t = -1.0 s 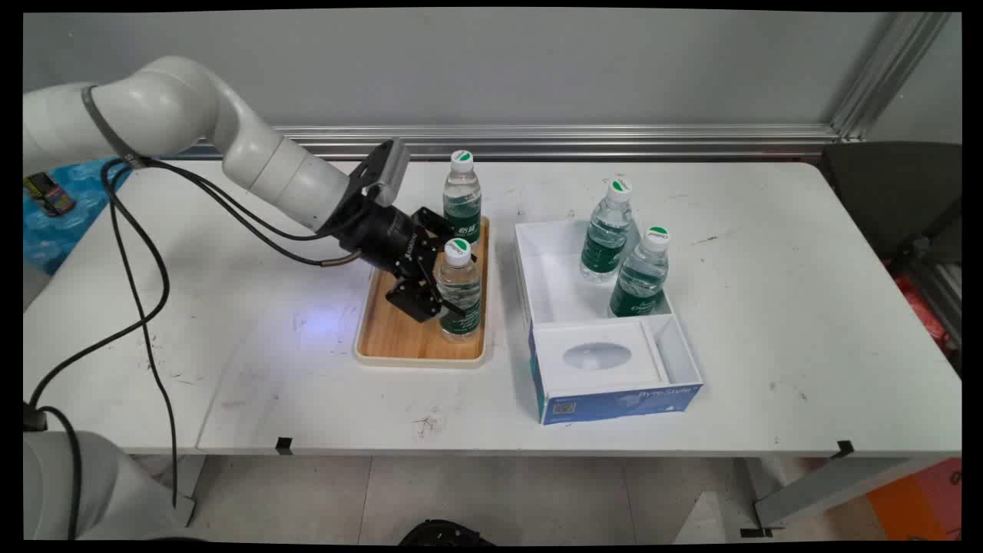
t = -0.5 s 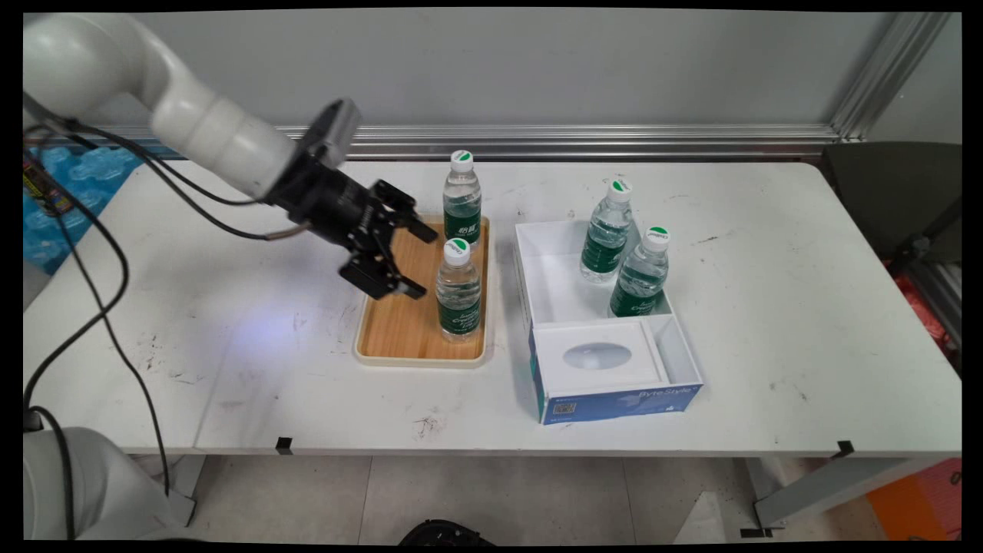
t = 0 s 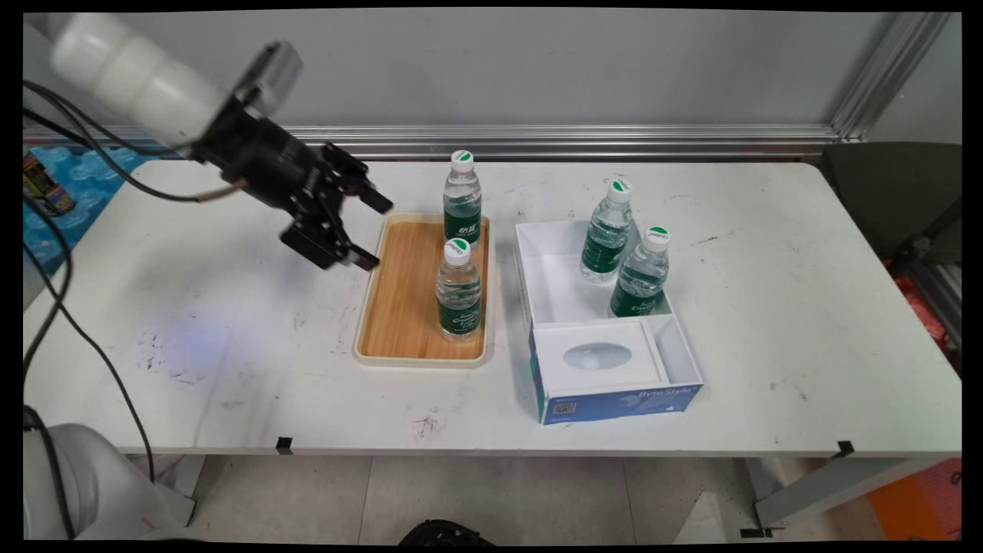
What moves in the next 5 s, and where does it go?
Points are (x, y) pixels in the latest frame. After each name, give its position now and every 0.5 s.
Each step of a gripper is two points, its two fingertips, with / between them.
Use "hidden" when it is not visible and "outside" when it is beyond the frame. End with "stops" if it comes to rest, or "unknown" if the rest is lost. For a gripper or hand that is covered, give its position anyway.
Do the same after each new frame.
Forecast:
water bottle with green label: (607, 235) (607, 235) (607, 235) (607, 235) (607, 235) (607, 235) (610, 233) (611, 229) (604, 187) (596, 143) (529, 130)
gripper: (376, 264)/(390, 207) (371, 203)/(382, 147) (444, 155)/(445, 102) (533, 166)/(526, 118) (592, 204)/(578, 157) (625, 227)/(609, 184) (639, 238)/(624, 198) (639, 232)/(628, 204) (632, 191)/(624, 163) (625, 147)/(618, 118) (556, 135)/(551, 105)

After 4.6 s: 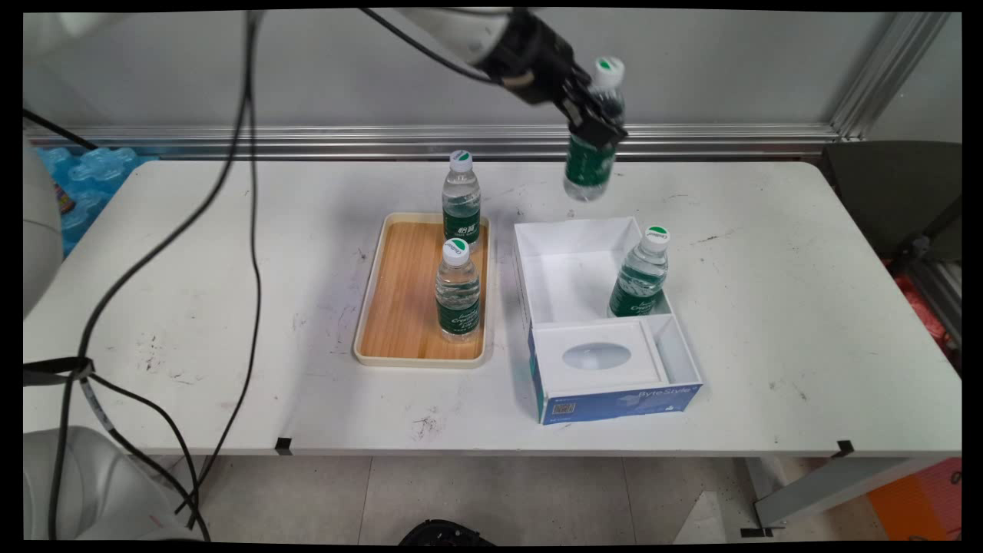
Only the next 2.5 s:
water bottle with green label: (594, 134) (512, 129) (430, 125) (361, 131) (361, 171) (377, 195)
gripper: (624, 138)/(617, 109) (539, 134)/(534, 104) (455, 131)/(451, 99) (383, 137)/(381, 105) (382, 178)/(381, 148) (397, 202)/(397, 174)

